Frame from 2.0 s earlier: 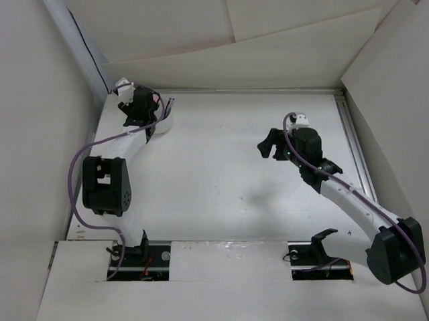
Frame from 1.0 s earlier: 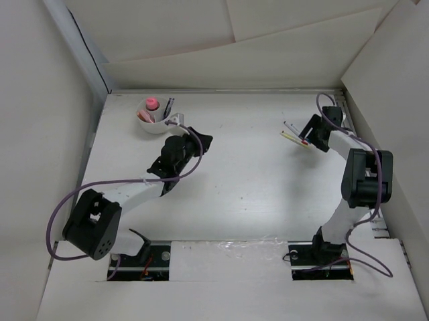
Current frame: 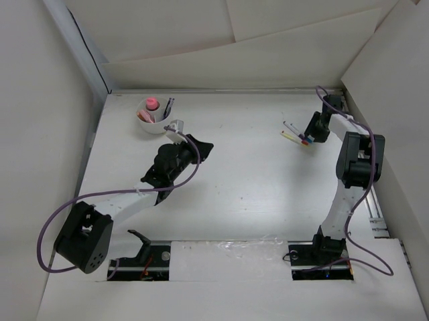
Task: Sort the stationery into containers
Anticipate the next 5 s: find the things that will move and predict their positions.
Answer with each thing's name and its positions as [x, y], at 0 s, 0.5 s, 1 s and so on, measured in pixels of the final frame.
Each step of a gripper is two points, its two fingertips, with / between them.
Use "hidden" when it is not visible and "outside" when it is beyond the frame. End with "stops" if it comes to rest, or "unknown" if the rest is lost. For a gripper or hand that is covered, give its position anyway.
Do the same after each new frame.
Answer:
white marker with blue cap: [302, 133] [300, 132] [297, 129] [292, 124] [292, 124] [291, 122] [292, 121] [290, 116] [260, 126] [233, 135] [228, 135]
yellow highlighter pen: [295, 140] [295, 140] [294, 142] [292, 146] [290, 148] [288, 151] [289, 149] [290, 148] hidden hidden hidden
robot's left gripper: [210, 144]/[212, 144] [210, 144]/[212, 143] [210, 144]/[212, 143] [210, 143]/[212, 143] [210, 144]/[212, 143] [211, 144]/[213, 144] [211, 144]/[213, 144] [213, 146]/[215, 146] [214, 142]/[221, 141] [216, 127]/[224, 125] [214, 128]/[223, 126]
robot's right gripper: [307, 137]/[314, 141] [308, 137]/[316, 141] [301, 135]/[310, 138] [300, 137]/[310, 139] [298, 131]/[309, 132] [295, 128]/[304, 129] [296, 130]/[297, 130] [294, 132]/[296, 132] [258, 135]/[259, 135] [235, 148]/[237, 148] [233, 148]/[234, 148]

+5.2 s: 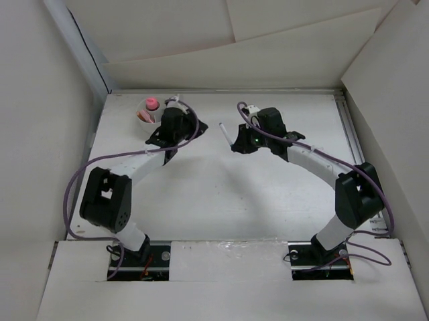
robot's left gripper: [203, 127]/[206, 126] [149, 124]/[150, 123] [143, 110]/[145, 109] [150, 118]/[151, 117] [160, 117]/[161, 116] [162, 102]/[164, 101] [131, 104]/[132, 102] [134, 108]/[136, 106] [137, 115]/[139, 114] [141, 121]/[142, 120] [138, 112]/[139, 111]

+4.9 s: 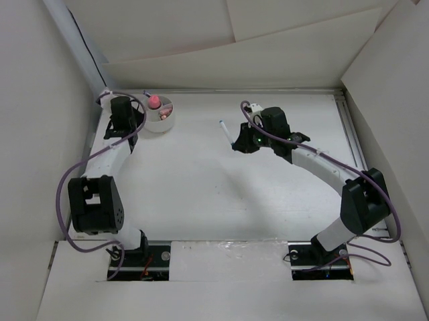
white marker with blue cap: [227, 135] [225, 136] [223, 138] [222, 141] [221, 141] [211, 136] [164, 114] [139, 99] [136, 98] [141, 102] [145, 103]
robot's left gripper: [138, 113]/[139, 112] [199, 120]/[205, 117] [211, 134]/[220, 131] [217, 128]/[223, 126] [220, 125]/[222, 124] [213, 120]/[216, 119] [148, 96]/[151, 94] [121, 86]/[123, 83] [118, 86]/[121, 84] [123, 90]/[125, 88] [127, 94]/[130, 91]
robot's right gripper: [233, 147]/[234, 147] [231, 148]/[232, 148] [229, 150]/[230, 150] [227, 151]/[228, 151] [227, 152]/[228, 151] [227, 150]/[234, 147] [231, 148]/[237, 145] [231, 148]/[237, 145] [232, 149]/[238, 146] [231, 147]/[238, 144] [237, 146]/[242, 144]

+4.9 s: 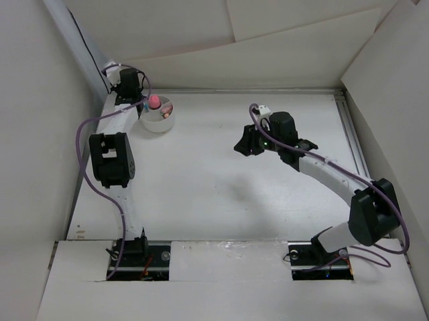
white marker with red cap: hidden hidden hidden [292, 140] [292, 140] [291, 140] [286, 139] [275, 132] [250, 131] [228, 140] [214, 137]
yellow highlighter pen: hidden hidden [288, 150] [288, 150] [288, 150] [286, 151] [276, 156] [264, 163] [250, 170] [239, 176] [231, 181]
robot's left gripper: [127, 91]/[129, 89] [128, 97]/[133, 93] [161, 80]/[164, 76] [212, 129]/[216, 128] [217, 136]/[221, 136] [218, 137]/[222, 137] [217, 137]/[221, 136] [211, 136]/[216, 135] [215, 127]/[222, 124] [218, 131]/[226, 128] [220, 129]/[223, 128]
robot's right gripper: [234, 147]/[241, 145] [249, 137]/[249, 137] [285, 139]/[285, 139] [295, 138]/[304, 143] [288, 142]/[304, 147] [288, 143]/[300, 146] [285, 146]/[286, 146] [280, 142]/[281, 142] [245, 136]/[247, 135] [230, 147]/[230, 146] [225, 151]/[229, 149]

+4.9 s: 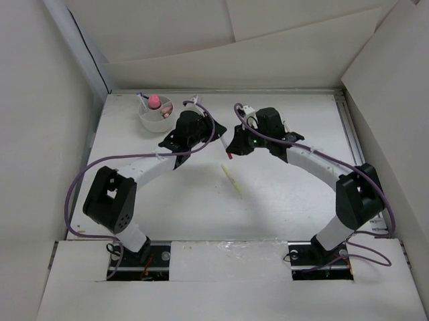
white marker with red cap: [225, 144] [177, 115] [130, 87] [136, 95] [139, 98] hidden hidden hidden [141, 106] stops
yellow highlighter pen: [232, 180] [226, 183] [220, 186] [222, 185] [225, 184] [222, 185] [223, 185] [224, 185] [223, 183] [222, 181] [203, 155]
robot's left gripper: [222, 129]/[225, 128] [171, 110]/[173, 108] [114, 77]/[116, 74] [116, 87]/[119, 85] [117, 86]/[119, 84] [120, 82]/[123, 80] [127, 91]/[129, 89] [127, 99]/[135, 93] [126, 80]/[132, 73] [164, 125]/[169, 120] [181, 138]/[191, 133]
robot's right gripper: [227, 150]/[228, 150] [228, 148]/[234, 145] [228, 149]/[235, 146] [229, 149]/[233, 147] [214, 164]/[218, 161] [216, 166]/[222, 162] [216, 176]/[229, 168] [219, 185]/[232, 177] [229, 194]/[232, 192] [229, 190]/[229, 190] [210, 164]/[210, 164]

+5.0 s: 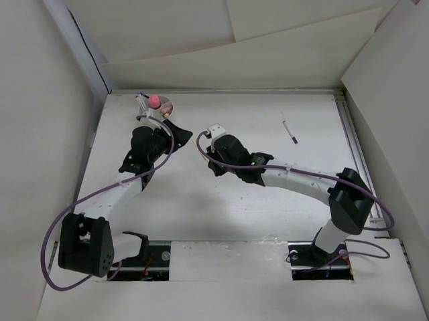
yellow highlighter pen: [202, 154] [202, 154] [202, 154] [200, 143] [186, 100] [155, 87] [136, 82] [142, 83] [143, 91] hidden hidden
robot's left gripper: [181, 138]/[191, 133] [187, 140]/[195, 137] [191, 142]/[196, 140] [195, 132]/[197, 131] [172, 80]/[174, 78] [119, 69]/[121, 67] [118, 71]/[120, 68] [126, 69]/[128, 67] [129, 73]/[131, 71] [128, 75]/[131, 74] [135, 84]/[139, 81]
robot's right gripper: [210, 164]/[210, 164] [210, 166]/[210, 166] [210, 165]/[210, 165] [206, 164]/[213, 160] [225, 149]/[237, 142] [235, 149]/[248, 144] stops

